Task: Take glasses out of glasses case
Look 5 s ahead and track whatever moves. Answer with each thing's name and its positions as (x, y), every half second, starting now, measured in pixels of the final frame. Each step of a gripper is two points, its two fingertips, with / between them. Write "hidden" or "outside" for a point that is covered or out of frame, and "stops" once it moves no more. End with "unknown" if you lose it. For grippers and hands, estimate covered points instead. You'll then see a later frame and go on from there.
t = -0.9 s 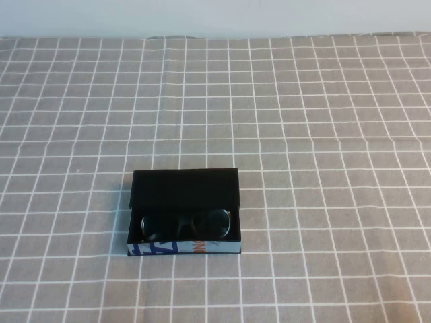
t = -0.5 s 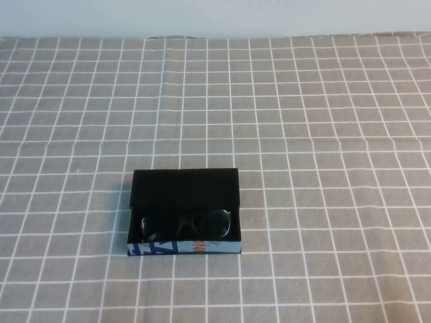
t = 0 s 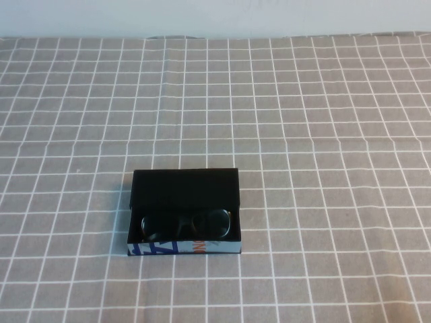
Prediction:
black-framed glasses: (186, 225) (186, 225) (186, 226) (186, 227) (188, 233) (188, 233) (188, 233) (188, 233) (188, 234) (215, 197) (268, 192)
black glasses case with printed front: (185, 212) (185, 212) (185, 213) (186, 214) (187, 220) (187, 220) (187, 220) (187, 220) (187, 220) (191, 211) (193, 206)
robot's right gripper: outside outside outside (353, 203)/(353, 203) (221, 207)/(223, 201) (191, 229)/(189, 209) (184, 228)/(183, 209) (186, 232)/(184, 213) (188, 239)/(186, 222) (195, 207)/(196, 206) (305, 181)/(307, 181)

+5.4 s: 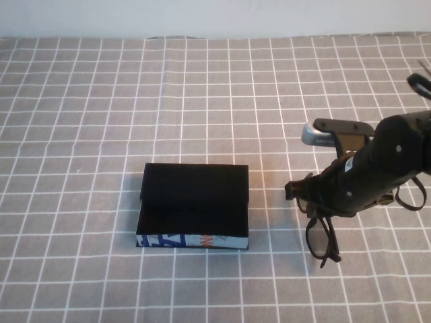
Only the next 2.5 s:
robot's right gripper: (313, 211)/(315, 212) (306, 215)/(329, 216) (375, 229)/(375, 229) (424, 240)/(424, 240) outside outside

